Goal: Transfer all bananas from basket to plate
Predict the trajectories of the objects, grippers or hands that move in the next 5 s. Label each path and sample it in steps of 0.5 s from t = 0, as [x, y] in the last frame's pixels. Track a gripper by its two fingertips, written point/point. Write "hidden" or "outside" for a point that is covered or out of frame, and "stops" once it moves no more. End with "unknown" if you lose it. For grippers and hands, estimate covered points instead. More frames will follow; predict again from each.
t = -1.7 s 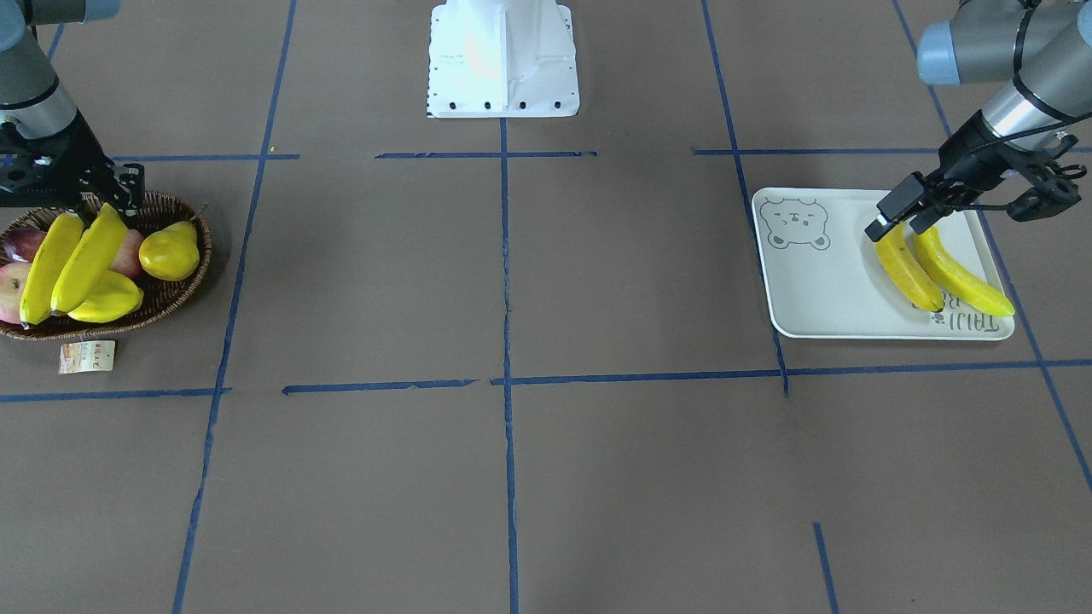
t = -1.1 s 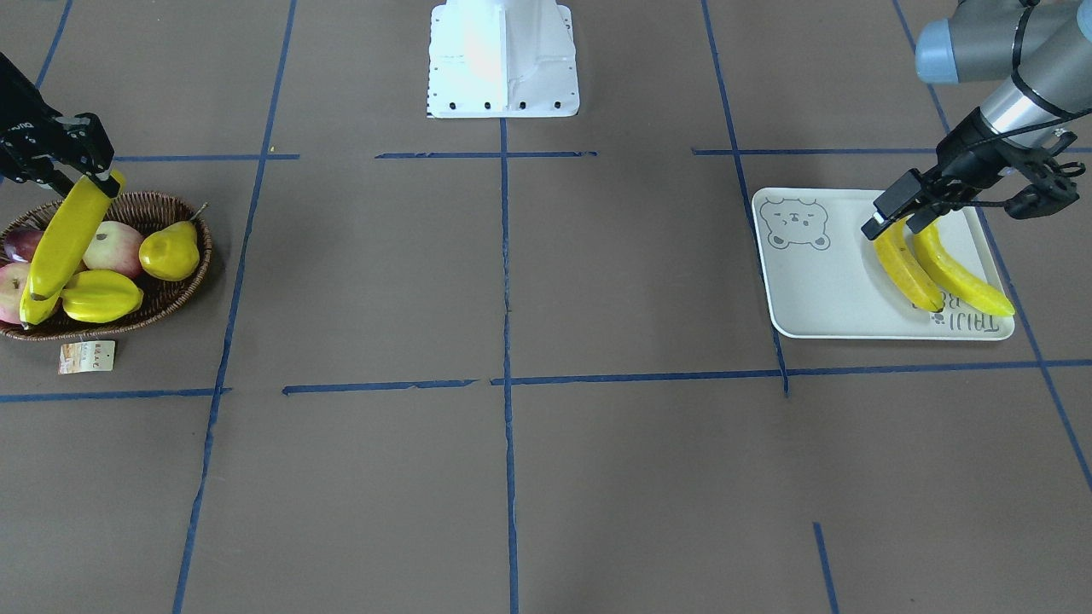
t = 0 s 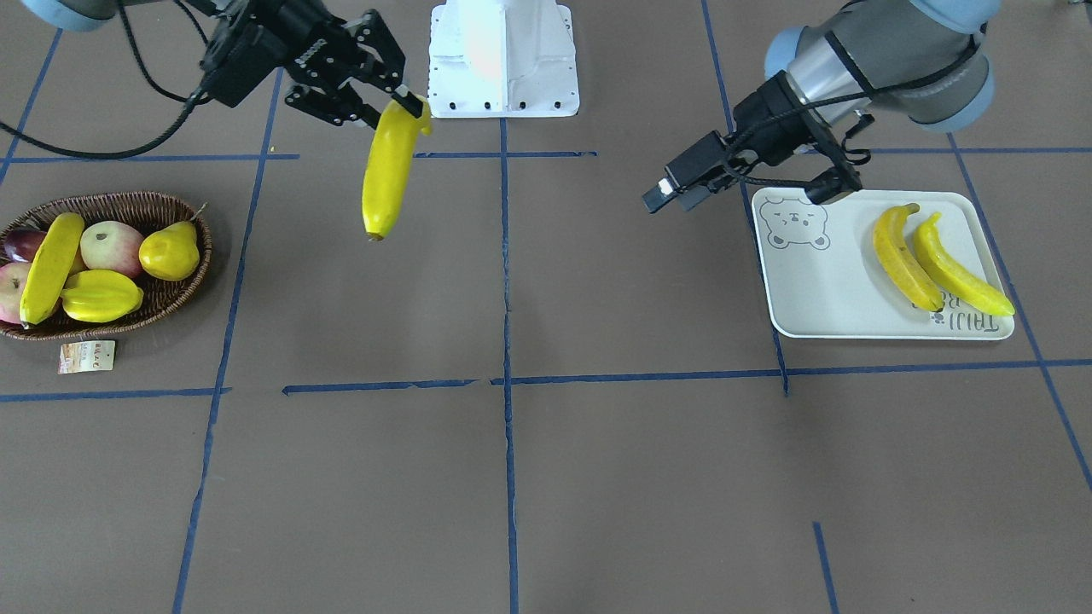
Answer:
yellow banana: [389, 167] [436, 145] [481, 123] [483, 123] [486, 124] [488, 124] [516, 150] [604, 184] [737, 224] [834, 254] [854, 265]
robot's left gripper: [676, 205]/[644, 205] [583, 180]/[546, 174] [533, 167]/[491, 157] [508, 144]/[465, 130] [496, 136]/[454, 121] [484, 139]/[463, 133] [496, 155]/[477, 150] [603, 230]/[588, 231] [761, 264]/[746, 267] [842, 271]/[826, 275] [867, 280]/[849, 286]
robot's right gripper: [426, 111]/[400, 130] [496, 76]/[472, 98] [507, 69]/[484, 92] [507, 69]/[484, 92] [507, 69]/[484, 91] [508, 65]/[482, 90] [509, 39]/[462, 88] [470, 47]/[423, 94] [398, 92]/[350, 127] [372, 123]/[323, 153] [360, 135]/[312, 162]

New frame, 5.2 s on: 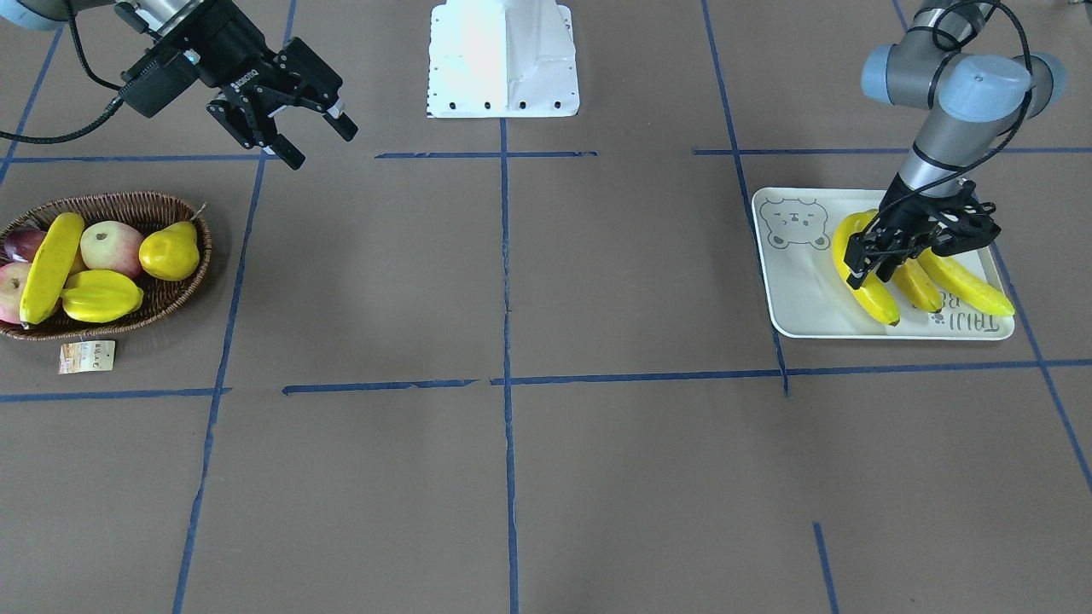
yellow banana: [49, 268] [49, 268] [49, 268] [49, 268] [49, 268] [49, 268] [48, 268] [47, 268] [41, 260] [35, 250] [28, 240]
red apple: [17, 292] [17, 292] [17, 292] [17, 292] [17, 292] [17, 292] [17, 292] [17, 292] [23, 294] [31, 297] [39, 300]
robot's left gripper: [876, 280]/[854, 285] [883, 242]/[836, 246] [854, 216]/[806, 220] [836, 216]/[788, 220] [820, 215]/[772, 219] [810, 215]/[763, 219] [800, 214]/[753, 218] stops
robot's right gripper: [351, 139]/[302, 165] [273, 173]/[223, 191] [140, 205]/[77, 220] [75, 221]/[1, 231] [78, 222]/[2, 233] [92, 221]/[20, 232] [90, 226]/[27, 236] [83, 230]/[31, 239] [67, 235]/[34, 241] [29, 223]/outside [60, 198]/[32, 211]

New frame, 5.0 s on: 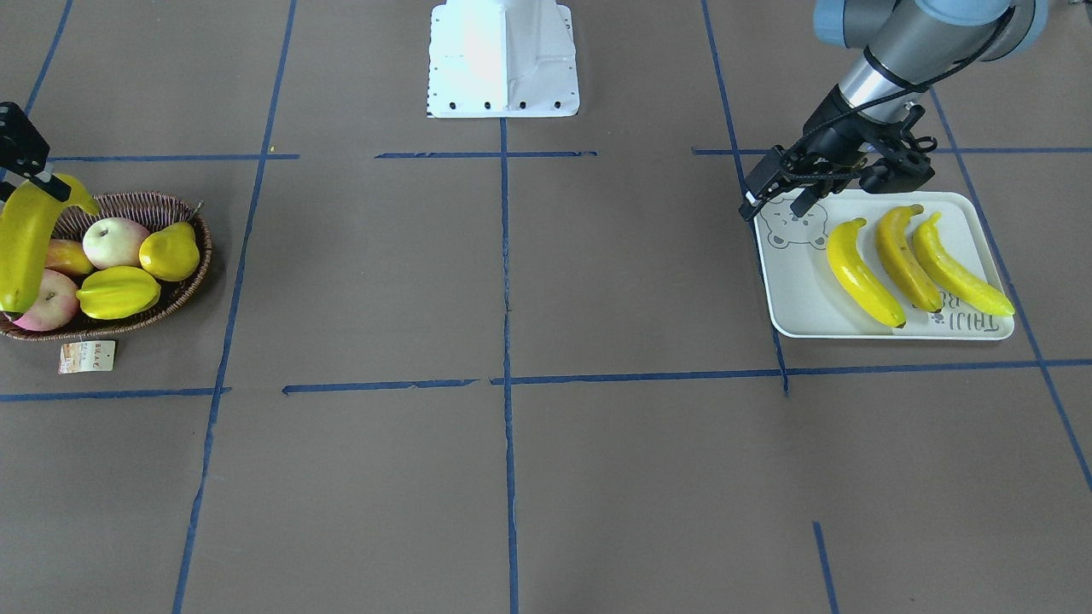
yellow banana: [27, 239] [201, 206] [374, 172] [469, 152] [479, 144] [489, 137] [491, 135] [493, 133] [511, 139] [610, 190] [703, 232]
robot's left gripper: [793, 214]/[746, 217] [724, 214]/[684, 217] [641, 193]/[605, 190] [575, 161]/[533, 151] [537, 146]/[491, 133] [514, 151]/[466, 139] [499, 158]/[460, 148] [485, 158]/[467, 153] [494, 169]/[477, 164] [576, 226]/[560, 224] [722, 267]/[707, 269]
robot's right gripper: [68, 197]/[40, 210] [248, 174]/[225, 189] [449, 132]/[428, 148] [506, 96]/[486, 114] [514, 88]/[495, 106] [516, 87]/[496, 105] [516, 86]/[496, 104] [517, 79]/[493, 101] [517, 50]/[471, 96] [484, 46]/[440, 91] [445, 76]/[400, 115]

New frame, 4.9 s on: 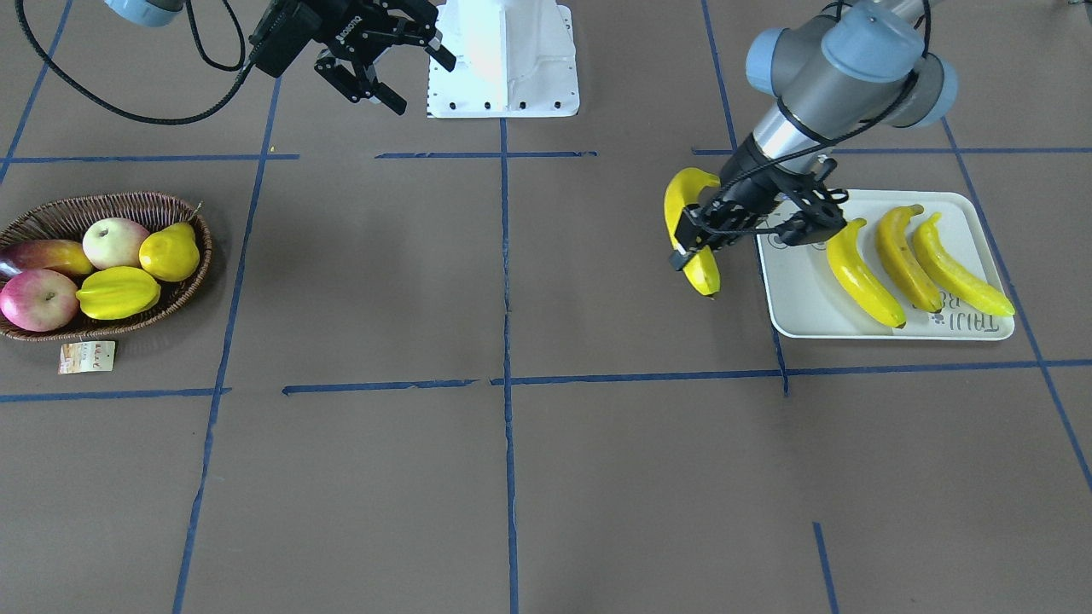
yellow banana: [689, 230] [755, 238] [819, 246] [817, 254] [816, 263] [814, 271] stops
robot's left gripper: [691, 263]/[676, 265] [793, 266]/[778, 270] [824, 274]/[808, 279] [836, 268]/[800, 280] [870, 251]/[817, 258] [1020, 233]/[948, 235] outside outside outside stops
robot's right gripper: [452, 69]/[406, 109] [434, 88]/[388, 126] [432, 93]/[386, 130] [423, 103]/[375, 138] [355, 160]/[296, 184] [212, 218]/[131, 237] outside outside outside outside outside

